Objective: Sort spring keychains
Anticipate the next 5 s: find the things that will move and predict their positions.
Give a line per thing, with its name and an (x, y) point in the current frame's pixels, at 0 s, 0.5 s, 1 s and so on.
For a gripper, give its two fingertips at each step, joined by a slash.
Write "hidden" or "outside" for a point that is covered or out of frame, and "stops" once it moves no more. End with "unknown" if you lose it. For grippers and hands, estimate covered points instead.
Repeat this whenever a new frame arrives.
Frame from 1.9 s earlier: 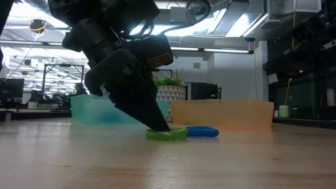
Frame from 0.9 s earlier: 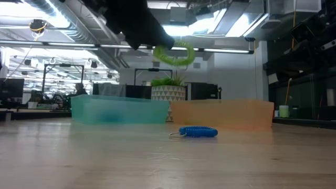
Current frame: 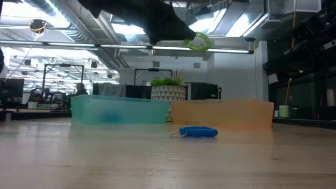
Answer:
green spring keychain: (197, 42) (195, 47) (192, 56) (198, 76) (201, 92) hidden hidden hidden hidden hidden hidden
robot's left gripper: (194, 37)/(195, 36) (193, 39)/(194, 39) (188, 50)/(189, 50) (197, 68)/(198, 69) (200, 93)/(201, 93) (199, 90)/(201, 92) (204, 79)/(207, 84) (207, 36)/(209, 41) (189, 17)/(187, 21) (148, 22)/(133, 21) (145, 38)/(127, 38)

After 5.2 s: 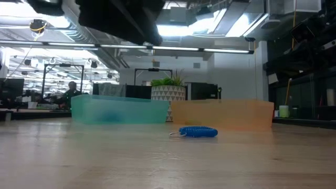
blue spring keychain: (197, 132) (197, 132) (197, 132) (198, 132) (198, 132) (197, 133) (191, 132) (181, 88) (165, 32) (141, 9) (130, 23)
robot's left gripper: (159, 43)/(144, 42) (187, 67)/(177, 68) (204, 85)/(200, 84) (206, 122)/(205, 124) (199, 141)/(198, 146) (195, 145)/(195, 147) (192, 138)/(191, 139) (185, 93)/(185, 93) (174, 23)/(174, 23) outside (118, 29)/(118, 29)

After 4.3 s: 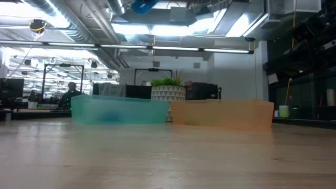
blue spring keychain: (145, 4) (135, 17) (124, 31) (116, 44) (114, 54) (112, 65) (111, 79) (109, 104) (109, 114) stops
robot's left gripper: (154, 1)/(153, 1) (123, 20)/(122, 20) (117, 45)/(117, 46) (117, 45)/(117, 46) (105, 50)/(105, 50) (115, 60)/(115, 59) (112, 75)/(113, 75) (109, 86)/(111, 84) (124, 68)/(126, 63) (130, 44)/(129, 38) (101, 43)/(99, 40)

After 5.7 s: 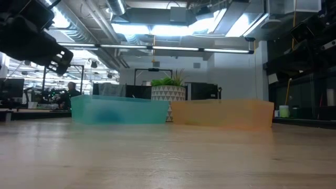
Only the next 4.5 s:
robot's left gripper: (60, 49)/(60, 49) (45, 47)/(45, 47) (65, 35)/(65, 35) (81, 37)/(81, 37) (89, 43)/(89, 43) stops

